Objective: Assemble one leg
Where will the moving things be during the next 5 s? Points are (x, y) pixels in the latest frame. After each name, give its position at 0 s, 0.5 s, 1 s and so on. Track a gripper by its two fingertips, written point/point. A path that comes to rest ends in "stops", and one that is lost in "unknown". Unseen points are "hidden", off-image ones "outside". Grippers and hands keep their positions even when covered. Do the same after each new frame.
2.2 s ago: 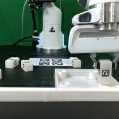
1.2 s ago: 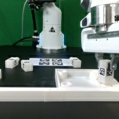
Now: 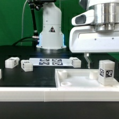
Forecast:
gripper: (94, 68)/(118, 69) (94, 69)/(117, 68) (97, 68)/(114, 68) (101, 69)/(111, 68) (101, 68)/(111, 69) (103, 68)/(110, 69) (98, 68)/(111, 70) (94, 67)/(117, 69) (96, 68)/outside (100, 66)/outside (105, 66)/(115, 66)

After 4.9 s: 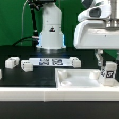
white tagged table leg: (108, 73) (108, 73) (106, 73) (105, 74) (106, 74) (107, 74) (107, 74) (107, 74) (107, 74) (106, 74) (105, 73)
gripper: (105, 66)/(115, 66) (104, 66)/(115, 66) (102, 66)/(113, 67) (102, 66)/(110, 66) (105, 65)/(110, 66) (105, 66)/(110, 67) (95, 67)/(114, 70) (92, 67)/(115, 69) (96, 68)/outside (95, 68)/(117, 69) (100, 68)/(111, 69)

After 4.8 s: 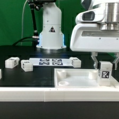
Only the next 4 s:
gripper: (97, 68)/(114, 69) (100, 68)/(111, 69) (100, 68)/(110, 69) (103, 69)/(109, 70) (100, 68)/(112, 70) (97, 67)/outside (94, 68)/(118, 69) (94, 69)/(117, 70) (99, 69)/(110, 70)

